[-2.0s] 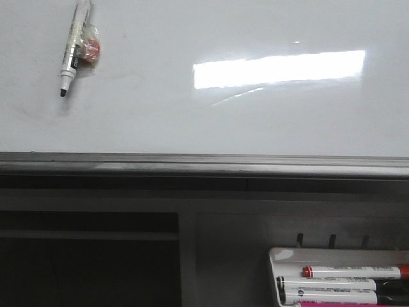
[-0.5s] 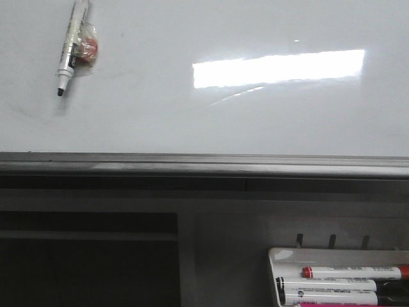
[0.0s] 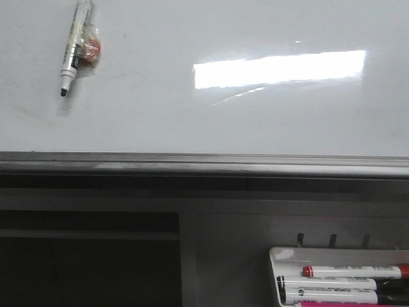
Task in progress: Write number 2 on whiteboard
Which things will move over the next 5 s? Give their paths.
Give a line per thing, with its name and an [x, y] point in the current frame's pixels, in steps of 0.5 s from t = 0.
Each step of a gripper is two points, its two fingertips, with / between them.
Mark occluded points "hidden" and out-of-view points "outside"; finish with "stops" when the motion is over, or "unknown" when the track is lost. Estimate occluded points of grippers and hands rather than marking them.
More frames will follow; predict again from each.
black marker with taped red magnet: [77, 44] [77, 44] [78, 43] [81, 40] [70, 31] hidden hidden hidden hidden hidden hidden
black robot gripper: outside [79, 56]/[43, 59] [79, 64]/[53, 58] [75, 64]/[59, 51] [68, 61]/[54, 43] outside outside outside outside outside outside

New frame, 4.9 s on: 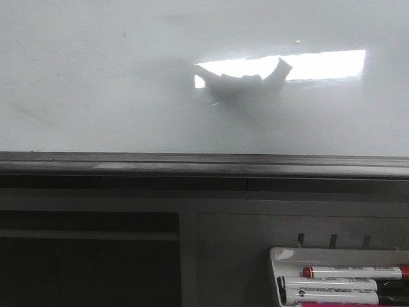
black marker with taped red magnet: hidden hidden hidden [299, 10] [348, 31] [397, 51] hidden hidden hidden hidden hidden

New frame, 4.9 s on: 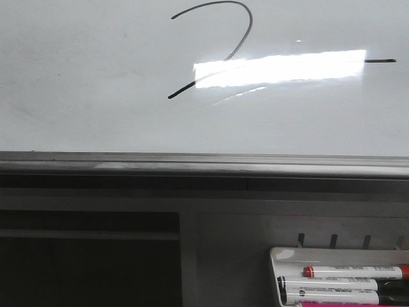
black marker with taped red magnet: hidden hidden [130, 15] [121, 25] [119, 31] [120, 35] [121, 38] stops
black robot gripper: outside outside [144, 35]/[123, 19] [132, 43]/[114, 28] outside outside outside outside outside outside outside

